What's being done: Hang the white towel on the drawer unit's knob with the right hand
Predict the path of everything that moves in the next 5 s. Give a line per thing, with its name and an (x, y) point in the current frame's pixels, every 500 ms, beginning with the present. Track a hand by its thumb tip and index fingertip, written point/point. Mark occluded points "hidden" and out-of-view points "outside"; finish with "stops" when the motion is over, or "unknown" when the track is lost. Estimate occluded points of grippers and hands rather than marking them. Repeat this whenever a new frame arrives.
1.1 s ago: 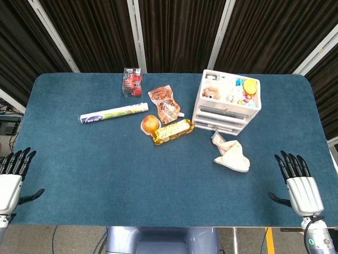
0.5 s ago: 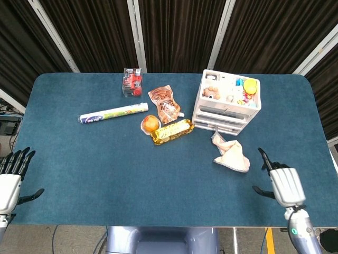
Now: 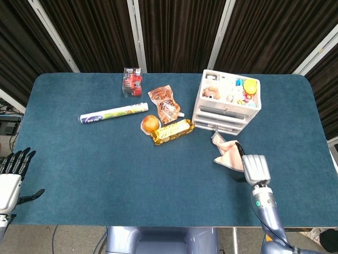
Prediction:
white towel: (232, 154) (231, 153) (228, 152) (219, 150) (224, 141) (230, 139) (234, 141) stops
right robot hand: (233, 177)/(236, 142) (232, 165)/(236, 137) (233, 162)/(236, 147) (225, 163)/(226, 147) (230, 156)/(233, 140) (236, 154)/(239, 138) (239, 155)/(243, 139) stops

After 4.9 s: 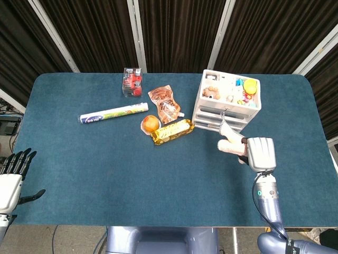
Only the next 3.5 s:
white towel: (233, 142) (236, 140) (235, 142) (234, 141) (236, 141) (235, 142) (230, 148) (222, 149)
right robot hand: (238, 157)/(242, 141) (242, 155)/(245, 140) (240, 157)/(244, 141) (240, 156)/(244, 141) (241, 156)/(245, 141) (241, 157)/(245, 139) (243, 166)/(249, 139) (254, 182)/(258, 145)

